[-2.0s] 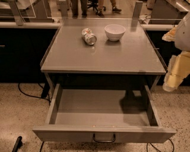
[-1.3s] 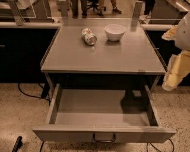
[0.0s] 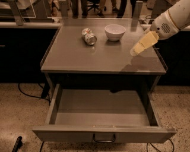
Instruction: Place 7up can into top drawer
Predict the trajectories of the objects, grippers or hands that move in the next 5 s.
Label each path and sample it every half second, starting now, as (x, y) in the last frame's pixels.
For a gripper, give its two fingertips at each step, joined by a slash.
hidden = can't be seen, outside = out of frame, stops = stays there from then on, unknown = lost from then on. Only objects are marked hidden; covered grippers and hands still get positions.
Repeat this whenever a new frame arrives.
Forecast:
robot gripper with yellow fingers: (133, 53)/(133, 50) (125, 51)/(125, 48) (113, 47)/(114, 43) (112, 46)/(113, 43) (110, 47)/(110, 44) (100, 44)/(101, 41) (91, 41)/(92, 38) (86, 41)/(87, 38) (82, 41)/(83, 38) (79, 43)/(81, 39) (78, 47)/(81, 40)

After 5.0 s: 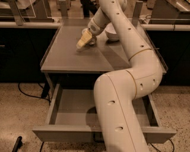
7up can: (89, 37) (87, 37) (84, 37) (83, 37) (83, 37) (90, 42) (95, 42) (98, 35) (102, 27) (104, 28) (111, 30)
robot gripper with yellow fingers: (78, 47)/(81, 40) (80, 46)/(83, 39) (81, 45)/(85, 39) (82, 45)/(86, 39) (83, 46)/(87, 40) (90, 50)/(94, 43) (95, 49)/(99, 43) (98, 44)/(102, 38) (100, 39)/(105, 33) (101, 41)/(106, 34) (105, 44)/(110, 37)

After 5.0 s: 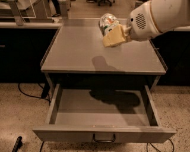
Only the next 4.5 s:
7up can: (111, 30) (124, 45) (133, 60) (136, 64) (137, 77) (130, 89) (123, 97) (118, 101) (116, 102) (116, 102)
robot gripper with yellow fingers: (105, 44)/(110, 37) (113, 58)/(117, 51) (120, 71)/(123, 64) (122, 75)/(125, 68) (123, 85)/(127, 80) (119, 95)/(122, 91) (112, 103)/(115, 99) (108, 106)/(111, 102) (107, 108)/(110, 104) (106, 108)/(109, 103)

